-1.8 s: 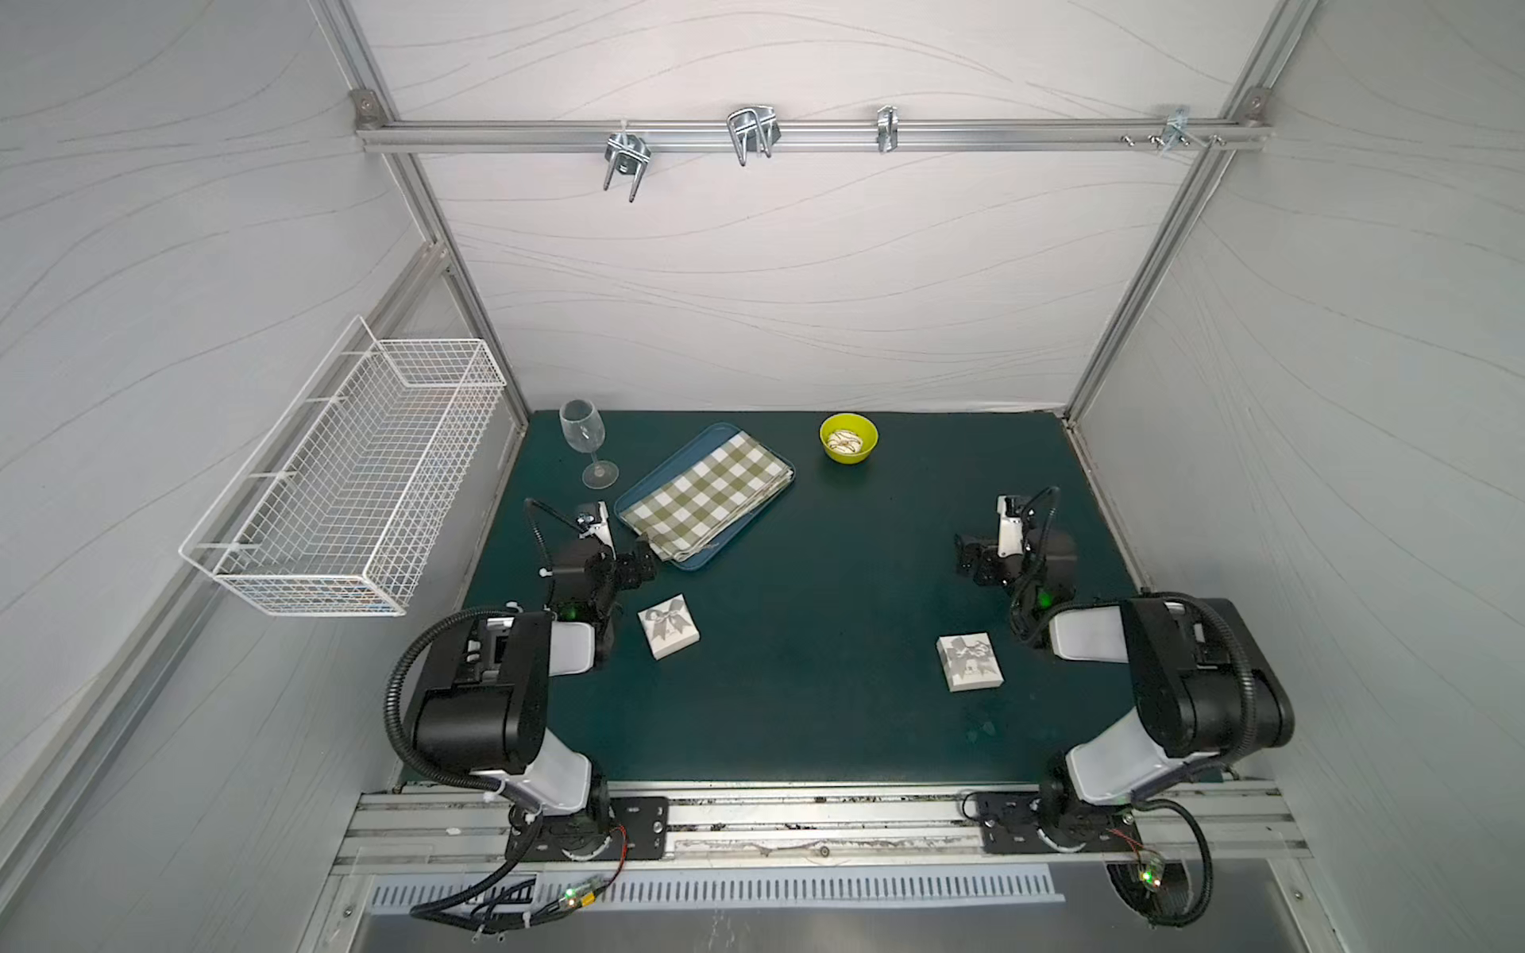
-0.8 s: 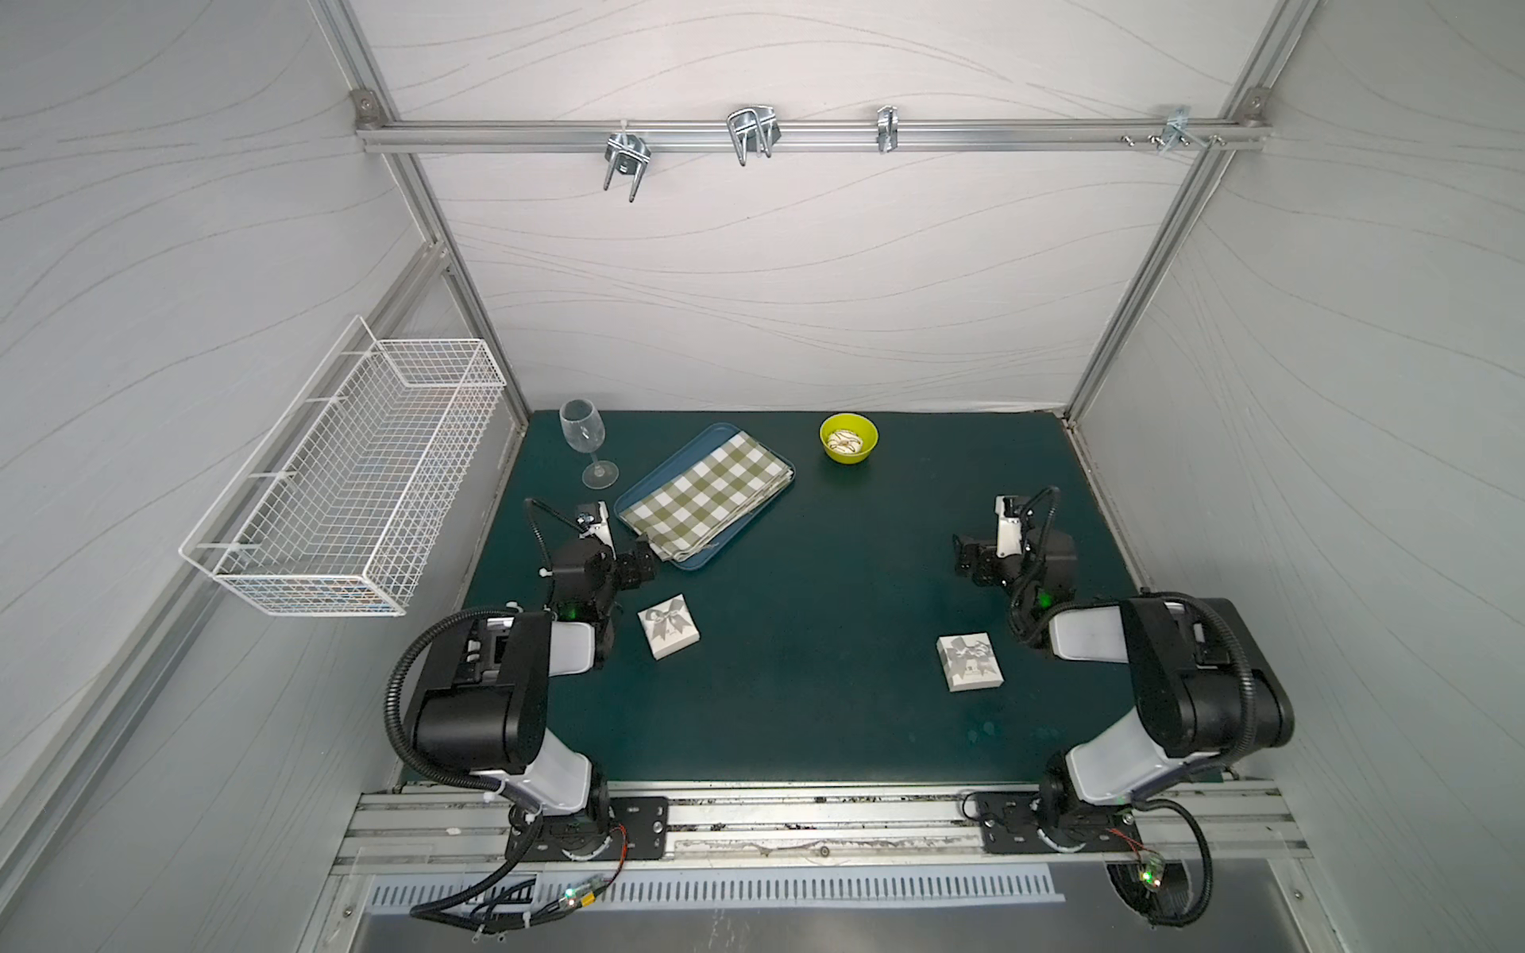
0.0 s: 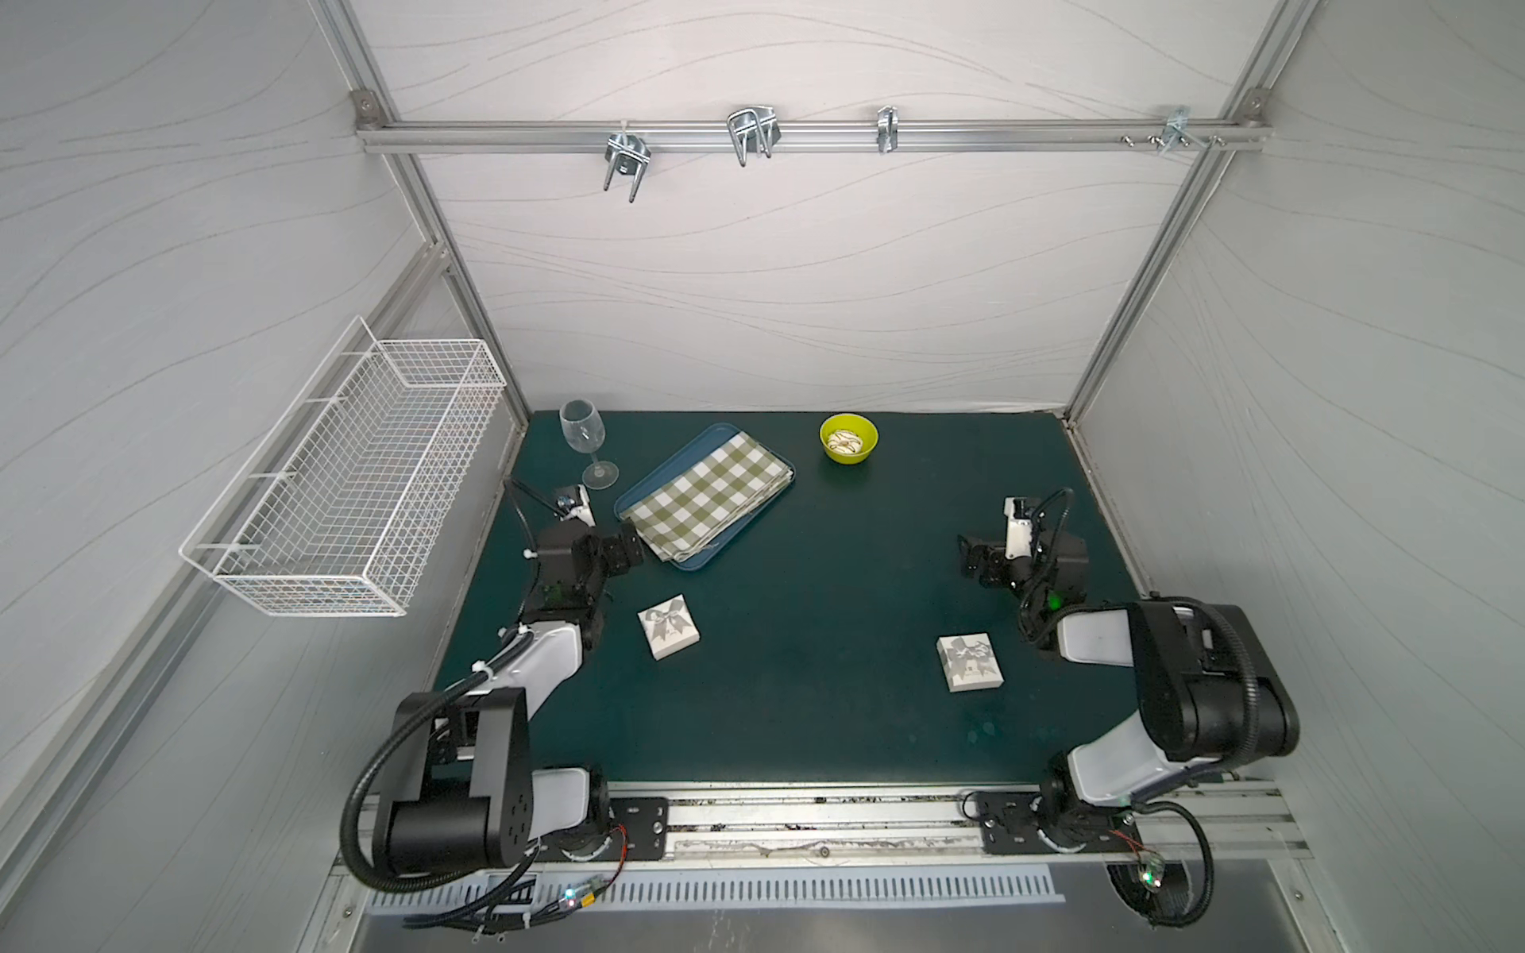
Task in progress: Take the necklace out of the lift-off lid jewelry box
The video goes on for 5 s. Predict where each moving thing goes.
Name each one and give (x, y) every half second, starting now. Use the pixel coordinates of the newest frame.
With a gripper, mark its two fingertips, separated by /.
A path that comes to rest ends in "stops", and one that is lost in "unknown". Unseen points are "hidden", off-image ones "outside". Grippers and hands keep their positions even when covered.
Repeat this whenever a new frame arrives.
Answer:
white box lid with bow: (670, 624) (670, 624) (671, 624) (677, 617) (682, 611) (713, 606) (760, 608) (777, 612) stops
white jewelry box base: (670, 631) (670, 631) (671, 631) (677, 623) (682, 616) (714, 610) (761, 613) (777, 617) stops
left gripper: (641, 560)/(636, 541) (647, 596)/(642, 574) (665, 627)/(655, 604) (675, 625)/(666, 603) (670, 617)/(664, 599) (695, 608)/(691, 595) (744, 606)/(741, 592) (748, 596)/(746, 579) (715, 617)/(712, 598) stops
right gripper: (963, 569)/(960, 541) (911, 559)/(904, 532) (867, 581)/(855, 557) (813, 620)/(797, 599) (771, 637)/(751, 619) (806, 629)/(783, 614) (828, 629)/(803, 613) (808, 636)/(782, 619) (786, 636)/(782, 600) stops

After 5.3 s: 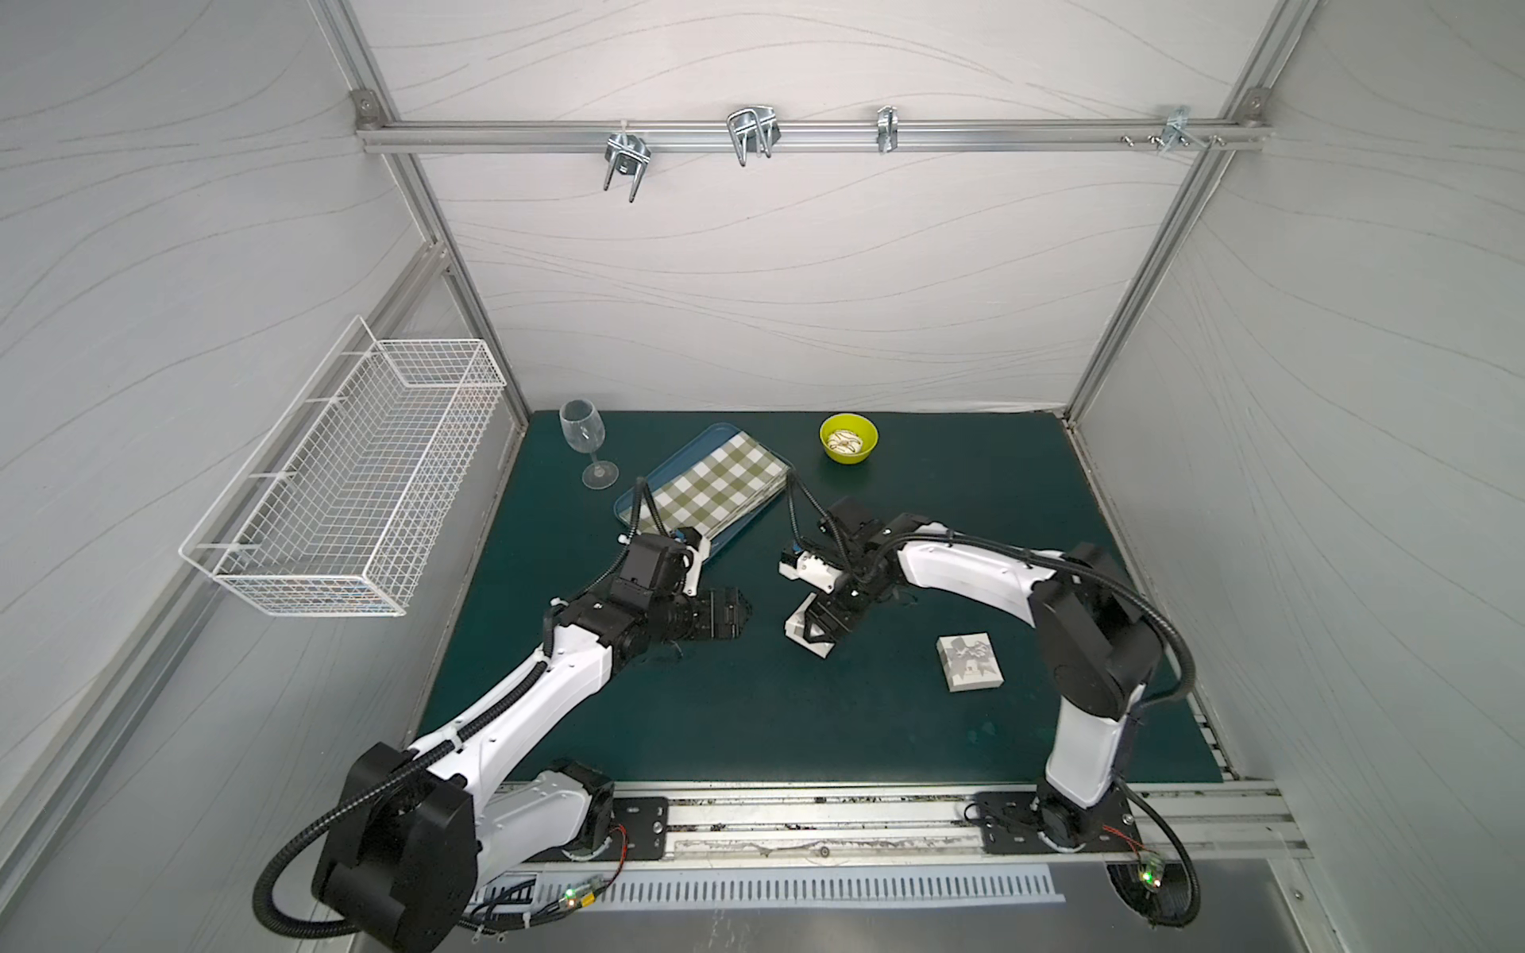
white box lid with bow: (813, 624) (858, 597) (859, 595) (860, 593) (859, 593) (858, 593) (855, 586) (874, 550) (899, 550) (924, 550) (924, 550)
white jewelry box base: (813, 629) (858, 602) (858, 601) (858, 600) (857, 600) (855, 600) (851, 596) (829, 608) (828, 603) (827, 598) (828, 583)
left gripper: (746, 624)/(746, 603) (776, 642)/(780, 611) (815, 639)/(801, 601) (848, 636)/(820, 593) (854, 632)/(825, 591) (858, 627)/(829, 588) (851, 622)/(822, 584) (836, 634)/(805, 596) (833, 629)/(803, 592) stops
right gripper: (813, 639)/(813, 608) (859, 608)/(849, 585) (856, 604)/(850, 582) (853, 600)/(851, 579) (851, 600)/(850, 579) (848, 600)/(848, 579) (846, 588)/(846, 569) (860, 555)/(863, 534) (882, 547)/(878, 529) (903, 538)/(893, 524) (874, 560)/(872, 539)

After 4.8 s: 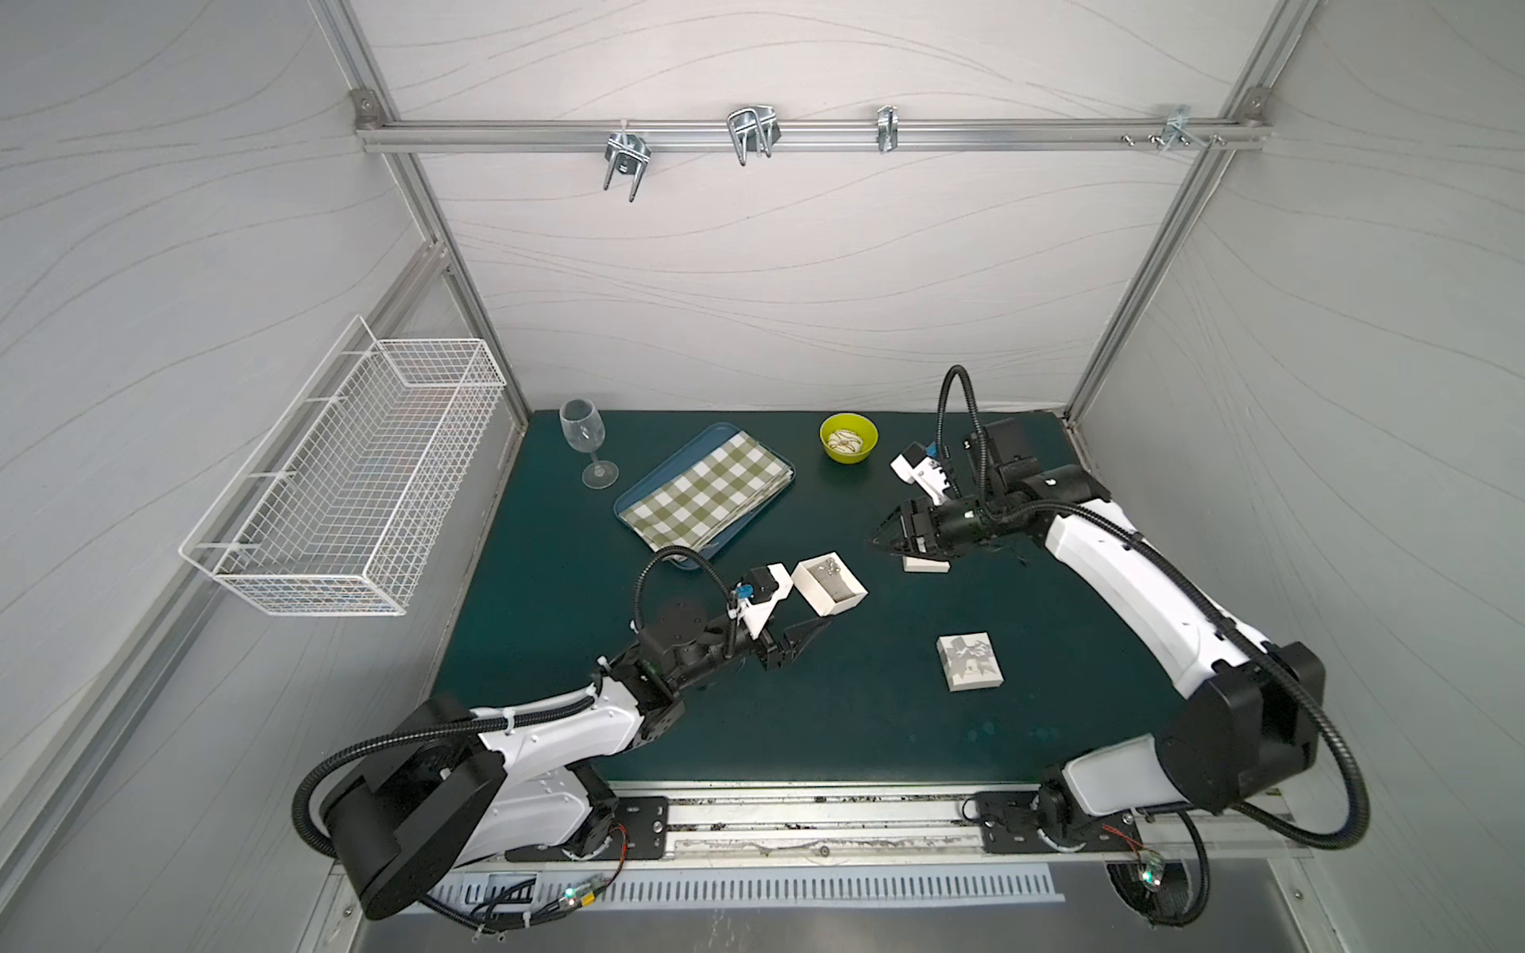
white jewelry box base: (829, 584) (827, 582) (827, 581) (827, 581) (829, 587) (839, 614) (841, 625) stops
grey foam insert: (829, 581) (827, 579) (827, 579) (827, 579) (831, 585) (839, 612) (841, 624) (841, 627) (840, 628) (838, 620) (837, 601)
thin silver necklace: (829, 581) (827, 579) (827, 579) (827, 579) (831, 583) (839, 612) (841, 624) hidden hidden hidden (837, 602)
left gripper: (827, 619)/(798, 586) (827, 617)/(796, 586) (827, 617)/(796, 586) (827, 617)/(796, 586) (818, 618)/(784, 586) (785, 621)/(751, 599) (790, 630)/(774, 614) (797, 633)/(787, 617) (801, 634)/(793, 617) (814, 624)/(804, 608) (821, 613)/(809, 599)
right gripper: (882, 550)/(874, 531) (864, 574)/(868, 551) (851, 583)/(858, 567) (848, 582)/(855, 571) (850, 588)/(854, 577) (864, 618)/(856, 600) (859, 625)/(850, 608) (850, 633)/(839, 617) (842, 640)/(830, 623) (846, 633)/(835, 616) (848, 615)/(839, 600)

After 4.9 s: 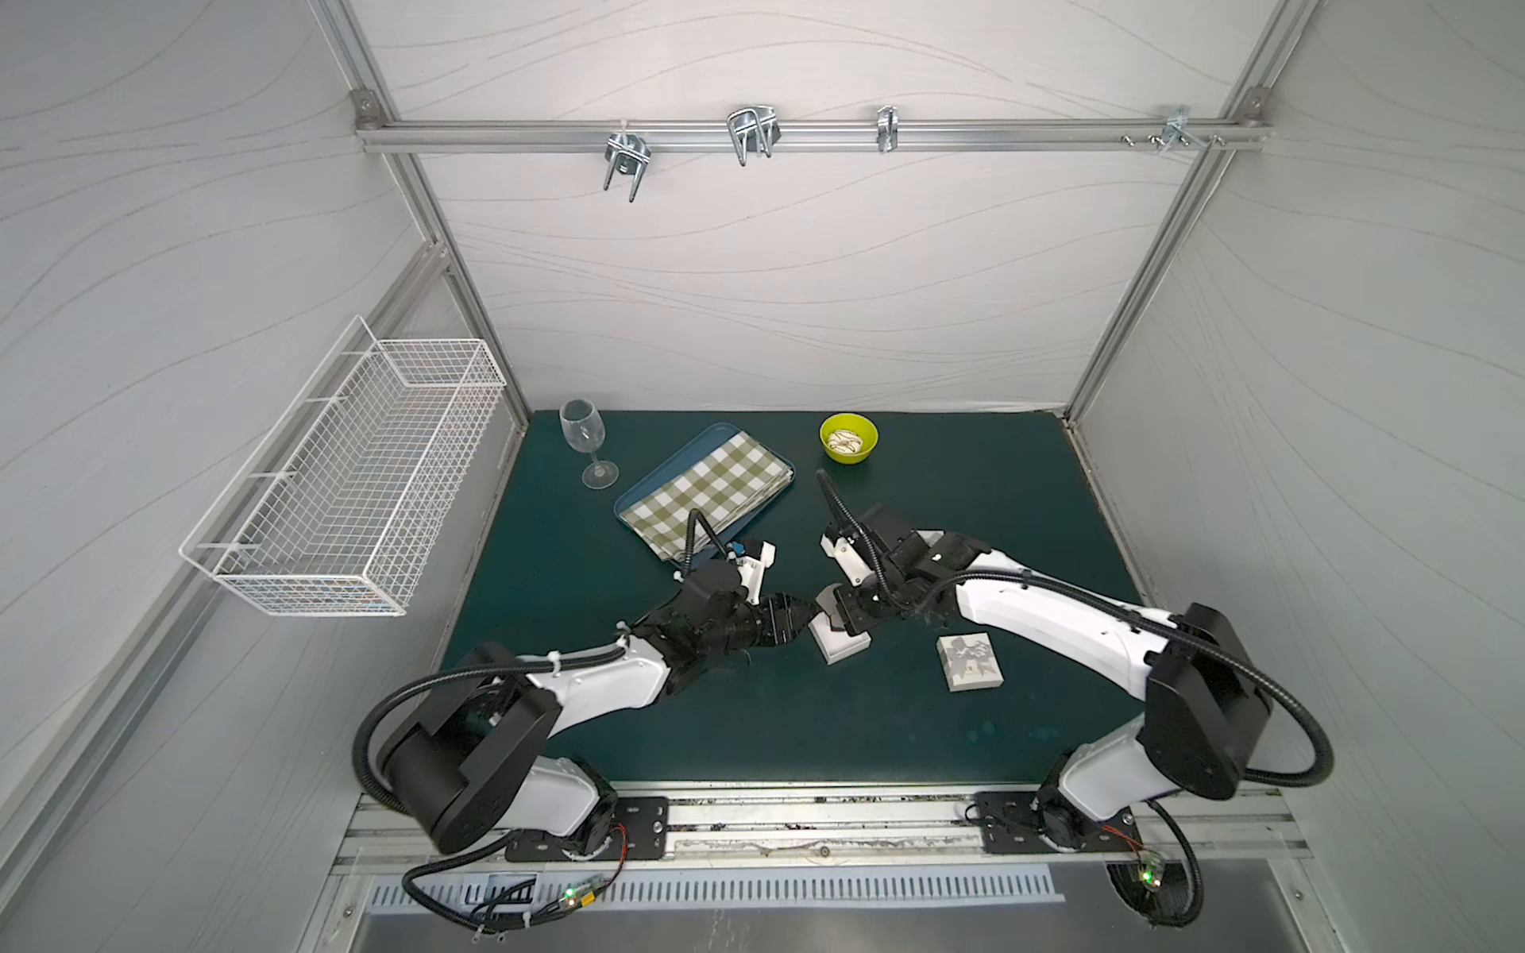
right gripper: (848, 619)/(839, 603) (847, 599)/(842, 587) (846, 591)/(844, 581) (846, 591)/(845, 581) (846, 591)/(846, 581) (866, 597)/(870, 575) (854, 619)/(869, 588) (837, 602)/(845, 586) (836, 598)/(843, 586) (834, 636)/(845, 609) (819, 636)/(834, 605)

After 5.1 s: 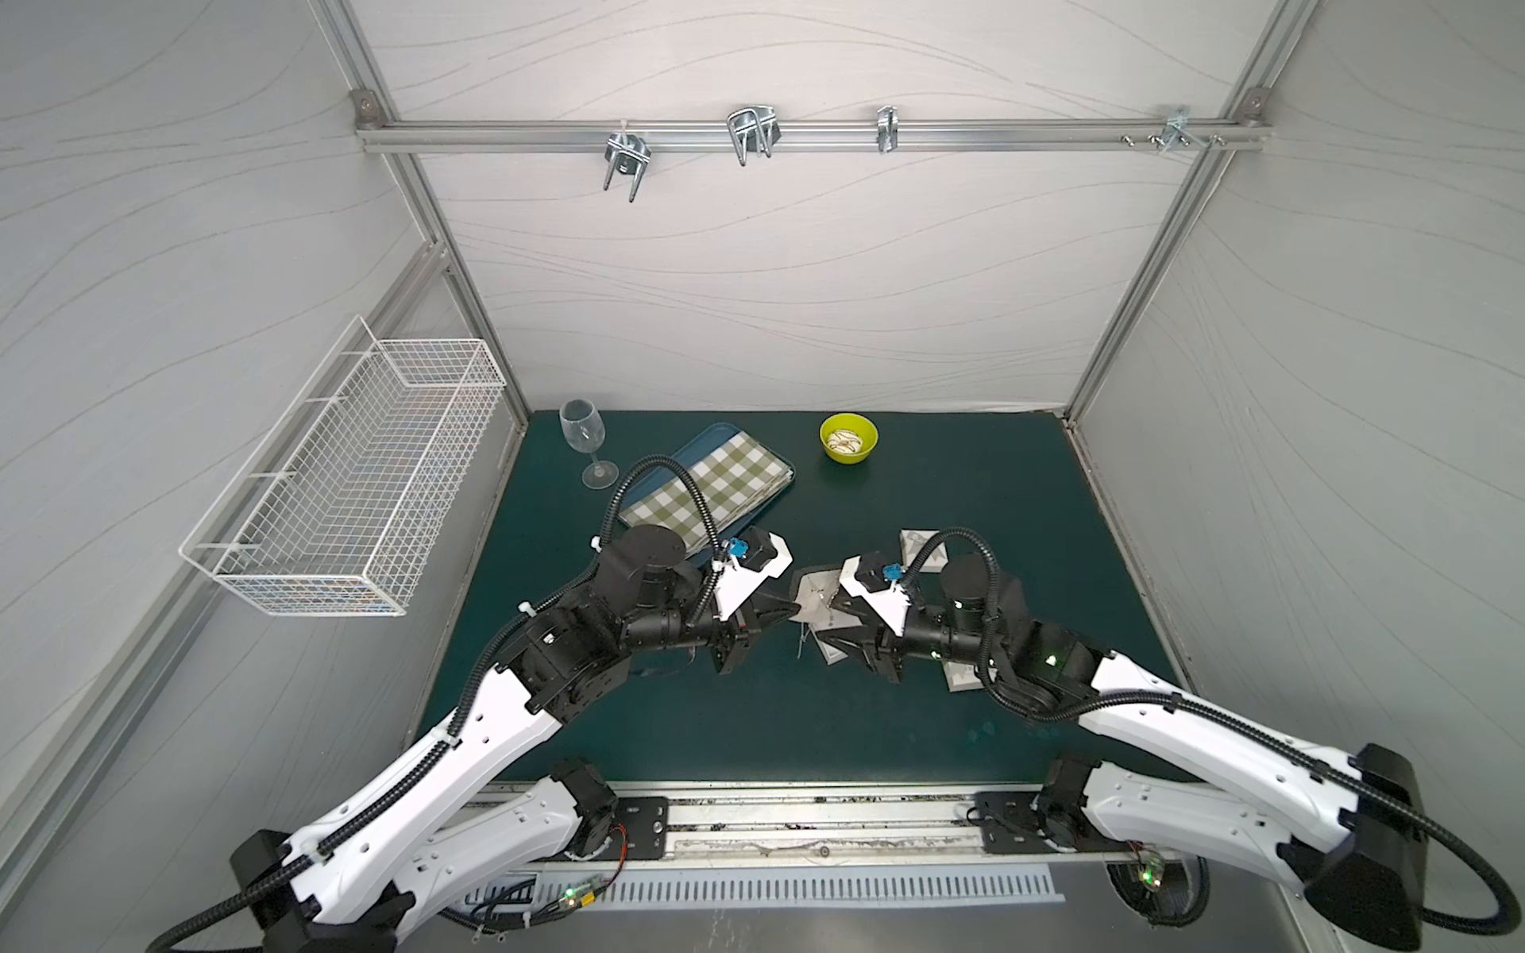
grey foam insert: (817, 596) (816, 593) (815, 590) (815, 588) (815, 588) (813, 587) (816, 586) (809, 578) (801, 569) stops
thin silver necklace: (813, 608) (813, 603) (814, 598) (813, 596) (813, 598) (811, 594) (813, 592) (809, 584) (803, 577) stops
right gripper: (815, 634)/(832, 603) (825, 622)/(838, 600) (835, 610)/(844, 597) (844, 611)/(852, 599) (832, 636)/(845, 606) (806, 624)/(828, 602) (815, 615)/(832, 600) (823, 618)/(836, 603) (820, 629)/(822, 596) (803, 609)/(816, 589) (803, 598)/(816, 585)

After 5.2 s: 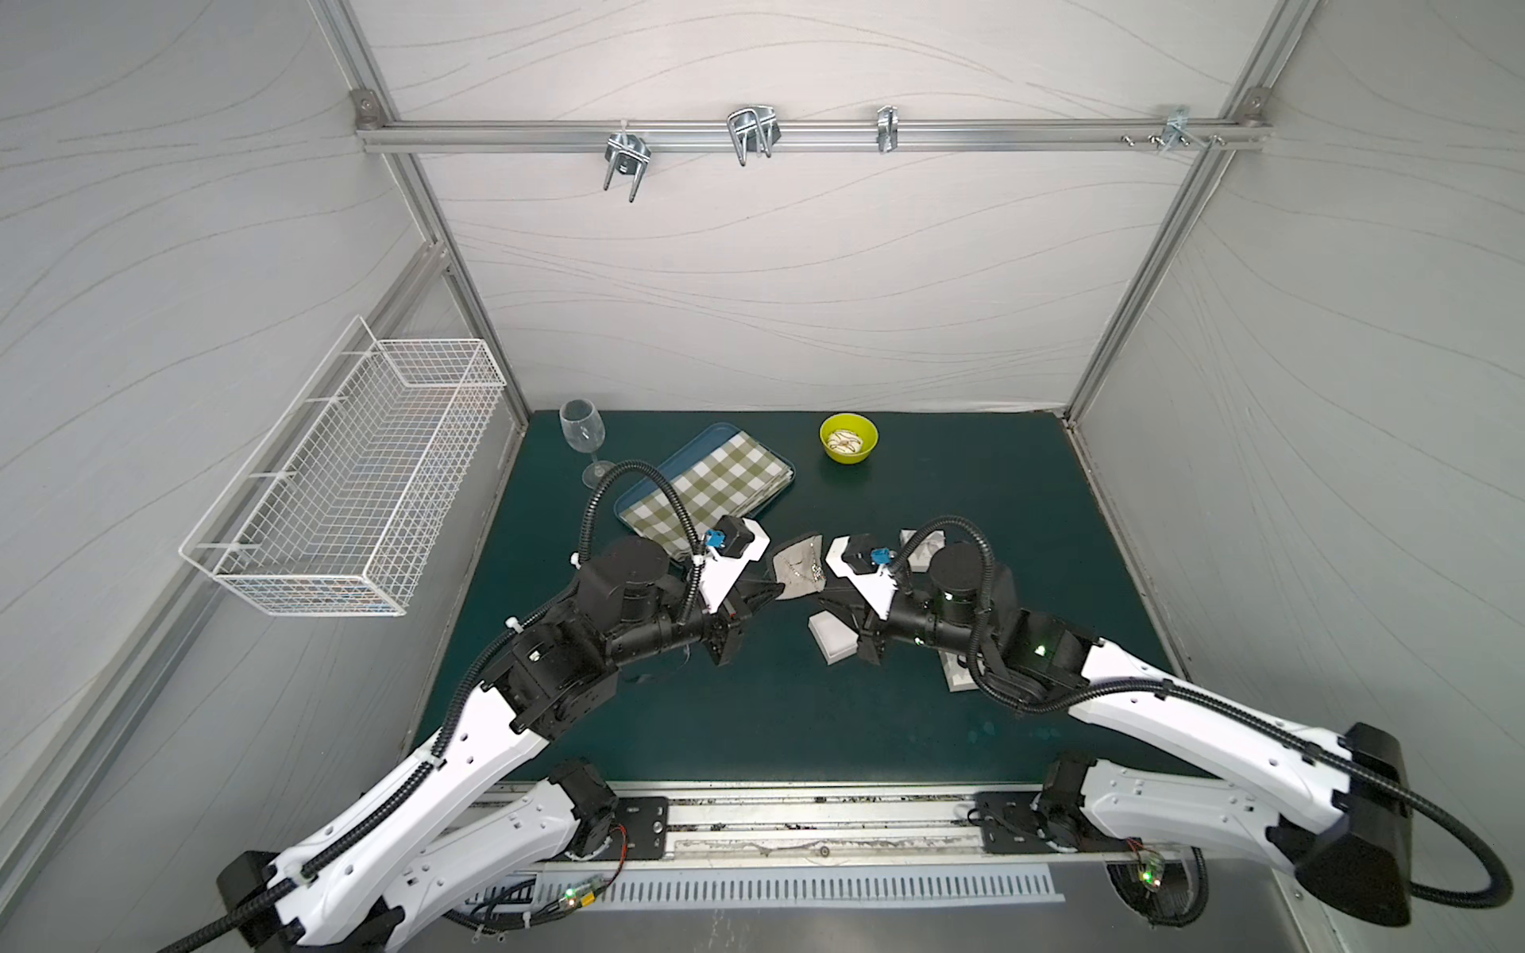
grey foam insert: (798, 567) (796, 574) (789, 598) (778, 629) (773, 644) (733, 622) (705, 604) (722, 609) (746, 600) (777, 574) (789, 569)
thin silver necklace: (801, 572) (808, 575) (804, 570) (795, 561) (781, 552) (748, 571) (728, 584) (749, 569) (787, 551) (843, 539) (867, 550)
left gripper: (784, 586)/(779, 579) (780, 591)/(776, 584) (773, 615)/(768, 608) (764, 648)/(759, 641) (758, 663)/(754, 656) (722, 644)/(716, 637) (696, 627)/(689, 620) (714, 630)/(706, 623) (739, 619)/(732, 612) (770, 593)/(764, 586) (782, 586)/(774, 581)
right gripper: (810, 596)/(820, 584) (830, 585)/(836, 575) (827, 550)/(831, 542) (812, 504)/(817, 497) (798, 484)/(803, 476) (768, 506)/(772, 499) (753, 527)/(758, 519) (790, 527)/(795, 519) (830, 522)/(831, 514) (864, 520)/(856, 509) (867, 534)/(858, 522)

